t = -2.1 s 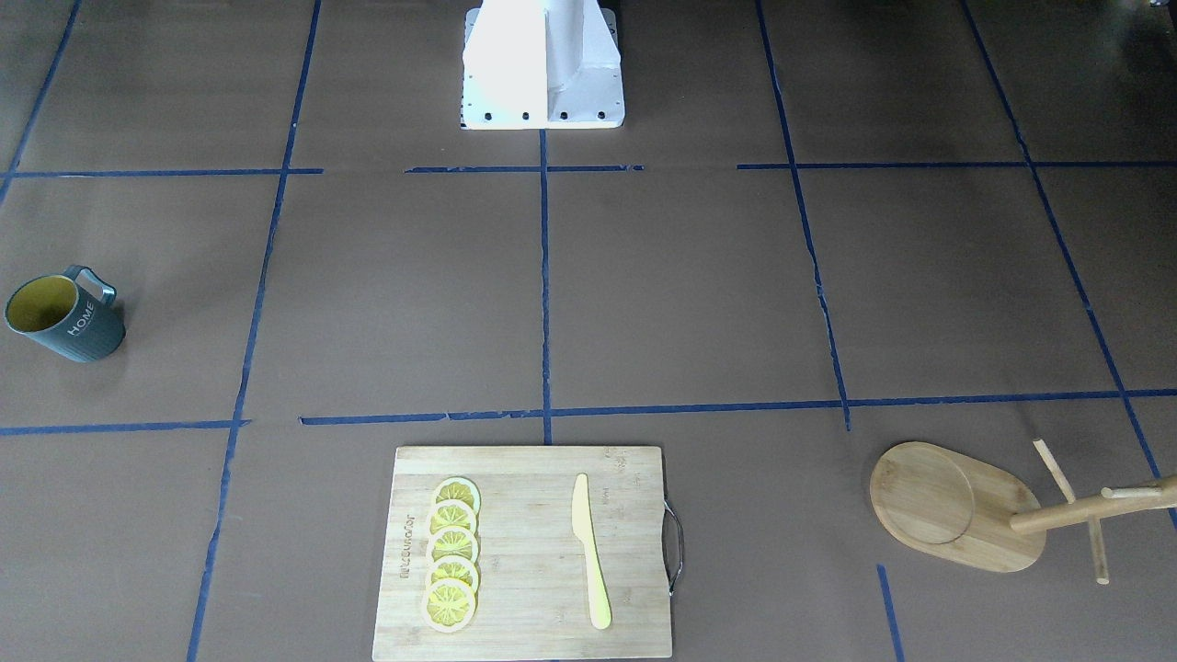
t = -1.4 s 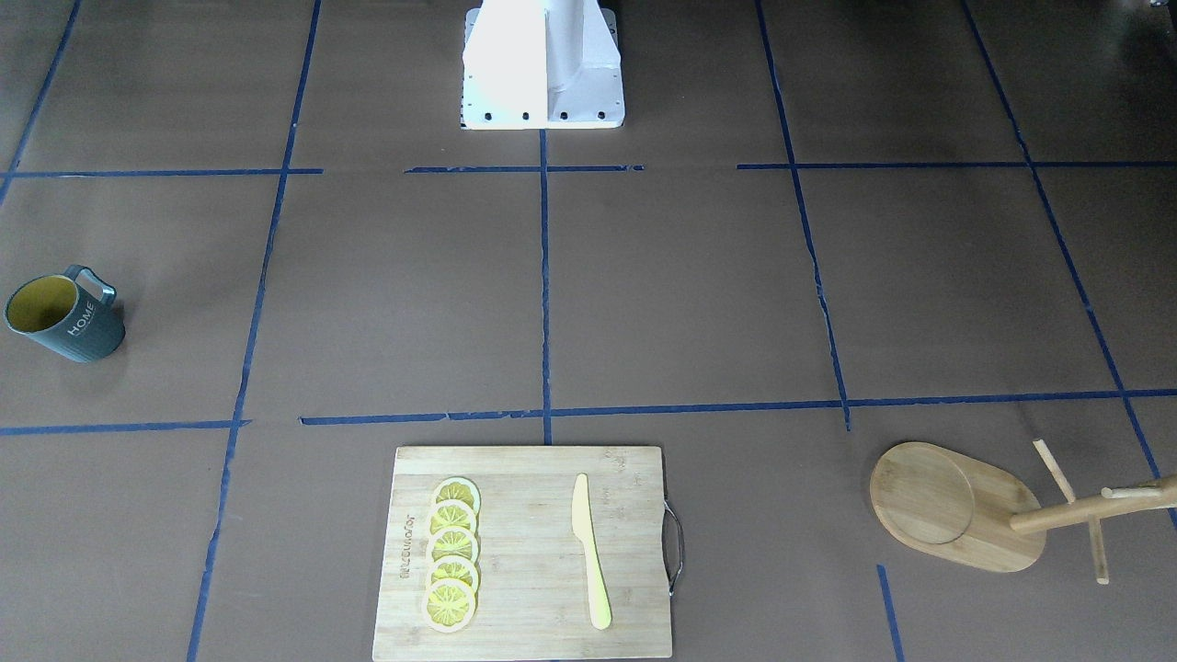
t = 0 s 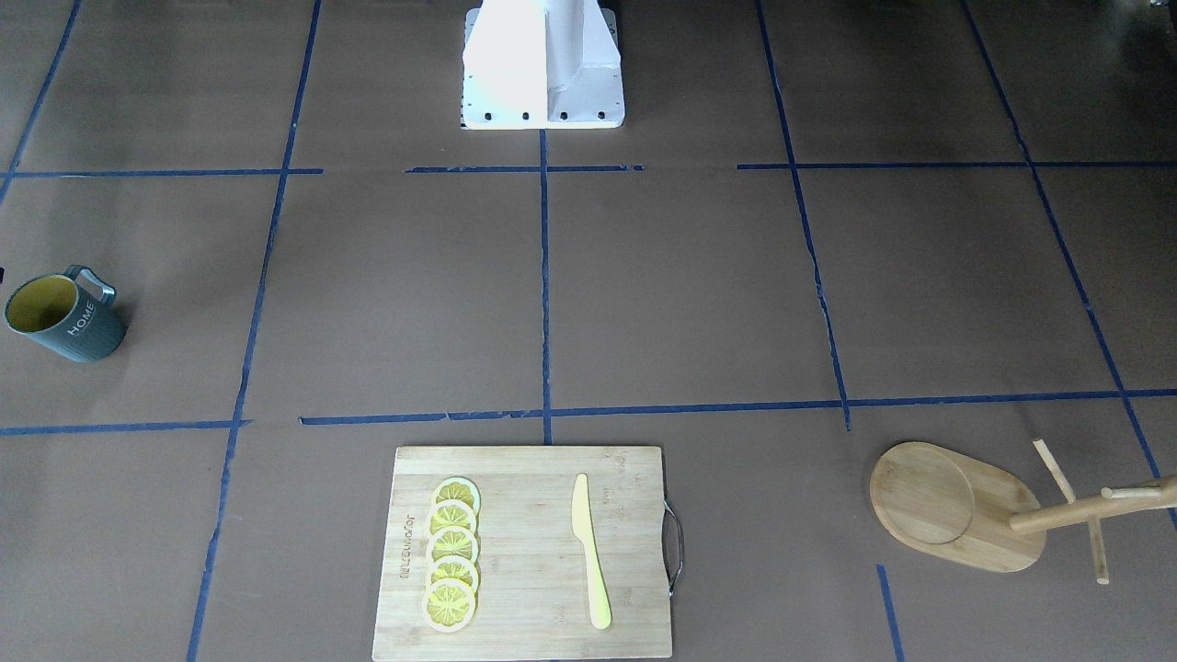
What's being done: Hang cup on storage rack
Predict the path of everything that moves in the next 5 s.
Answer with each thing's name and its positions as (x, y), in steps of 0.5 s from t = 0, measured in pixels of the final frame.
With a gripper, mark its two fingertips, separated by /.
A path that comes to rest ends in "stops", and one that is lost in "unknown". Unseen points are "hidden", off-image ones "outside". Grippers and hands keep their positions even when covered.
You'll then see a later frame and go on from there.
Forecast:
blue mug with yellow interior: (66, 314) (66, 314) (66, 314) (89, 311) (208, 301) (383, 289) (502, 284) (518, 293) (533, 301) stops
robot's left gripper: outside outside outside outside outside outside outside outside (1157, 244)/(1083, 219) (937, 263)/(878, 222) (760, 269)/(706, 222)
robot's right gripper: outside (23, 308)/outside (39, 311)/outside (42, 318)/(29, 321) (157, 293)/(153, 293) (376, 268)/(373, 268) (485, 275)/(482, 275) (510, 289)/(507, 289) (522, 293)/(482, 285) (395, 288)/(329, 279) (266, 309)/(198, 301)

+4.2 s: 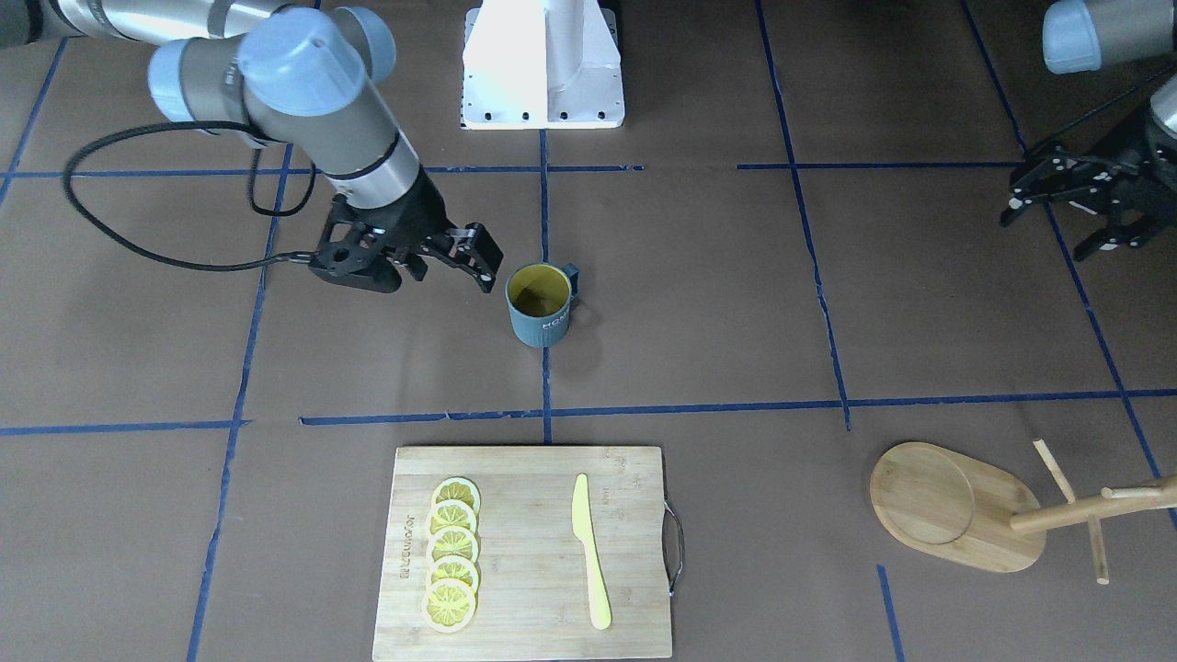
blue mug with yellow interior: (541, 305) (541, 305) (541, 305) (541, 305) (541, 305) (541, 305) (541, 305) (541, 305) (541, 305) (563, 319) (591, 336)
robot's left gripper: (1067, 255)/(999, 223) (839, 265)/(784, 221) (710, 276)/(656, 230) (650, 293)/(603, 246) (618, 294)/(574, 248) (605, 292)/(564, 251) (594, 302)/(557, 266) (588, 303)/(561, 277) (579, 298)/(563, 283) (572, 297)/(562, 288) (610, 320)/(597, 311)
robot's right gripper: (483, 286)/(422, 276) (318, 300)/(251, 292) (253, 311)/(185, 304) (251, 313)/(184, 306) (251, 314)/(183, 306) (249, 314)/(181, 306) stops

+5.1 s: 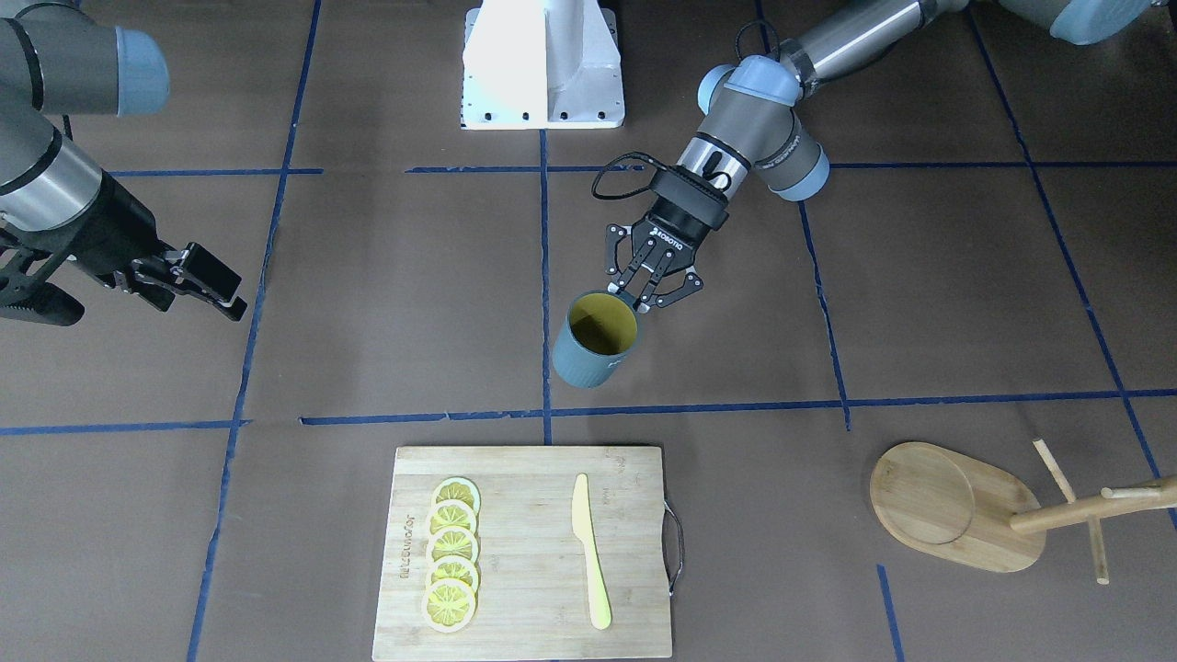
blue mug with yellow interior: (596, 338) (702, 368) (808, 399) (905, 418) (995, 437) (1044, 463) (1058, 464) (1070, 465) (1085, 468) (1096, 475) (1094, 492)
robot's left gripper: (620, 324)/(607, 315) (688, 345)/(675, 337) (795, 364)/(786, 359) (880, 372)/(880, 370) (954, 387)/(965, 388) (996, 409)/(1015, 409) (1011, 410)/(1031, 411) (1032, 414)/(1054, 416) (1048, 420)/(1070, 422) (1053, 420)/(1077, 422) (1035, 412)/(1109, 416)
robot's right gripper: (241, 313)/(173, 305) (242, 312)/(175, 304) (229, 314)/(162, 305) (222, 316)/(154, 308) (221, 317)/(153, 308) (222, 312)/(154, 304) (222, 310)/(153, 302) (223, 303)/(154, 296) stops

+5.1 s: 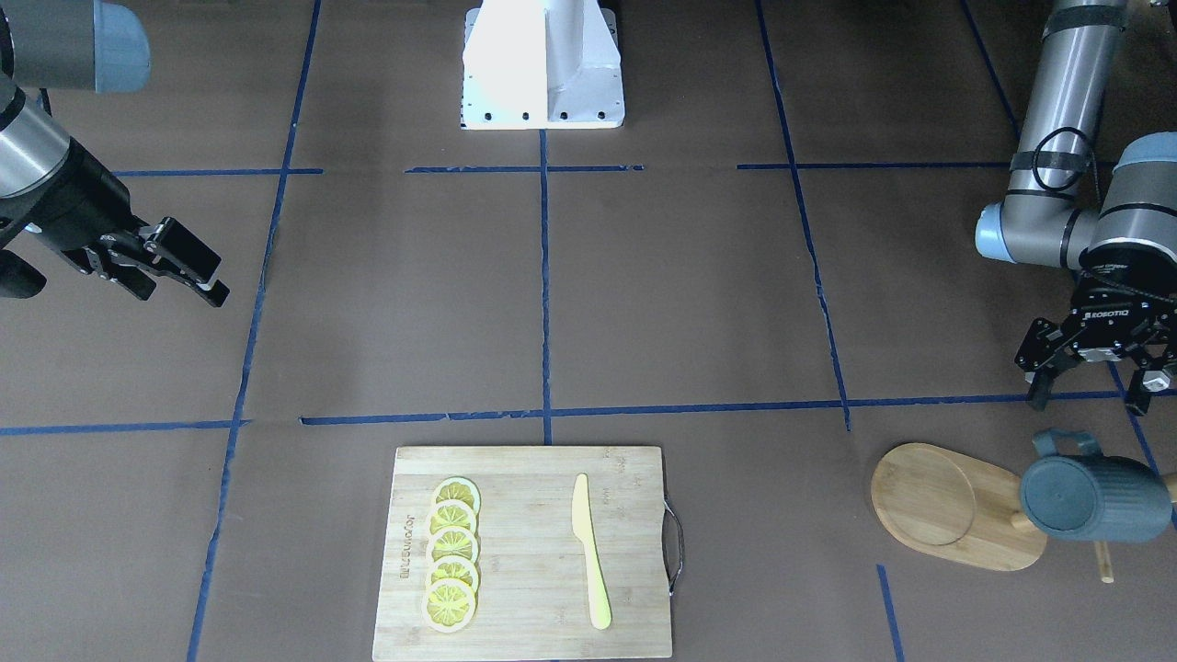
robot's left gripper: (1033, 408)/(1117, 411) (1046, 386)/(1096, 373) (1107, 393)/(1097, 371) outside/(1127, 396) outside/(1165, 386) outside/(1154, 356) outside/(1169, 332) outside/(1174, 250) outside/(1157, 209) outside/(1161, 207) outside
robot's right gripper: (223, 300)/(154, 294) (222, 301)/(153, 294) (209, 305)/(141, 298) (186, 310)/(117, 301) (121, 308)/(46, 304) (58, 303)/outside outside outside outside outside outside

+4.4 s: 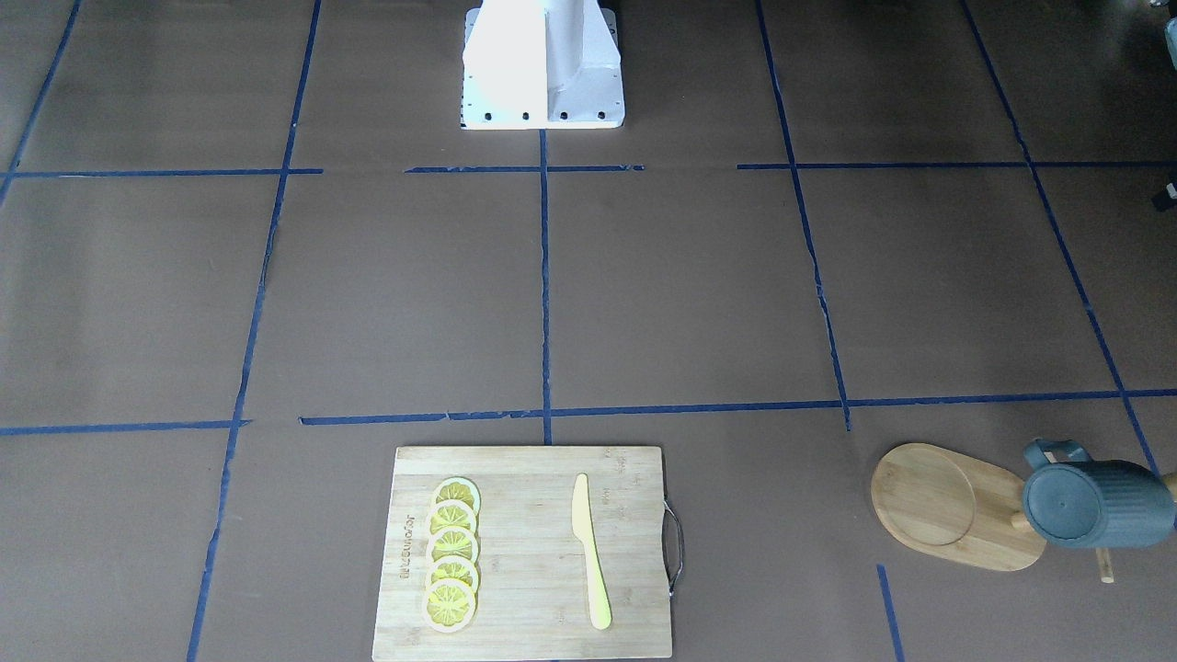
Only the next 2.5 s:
robot's left gripper: outside/(1157, 207) outside outside stops

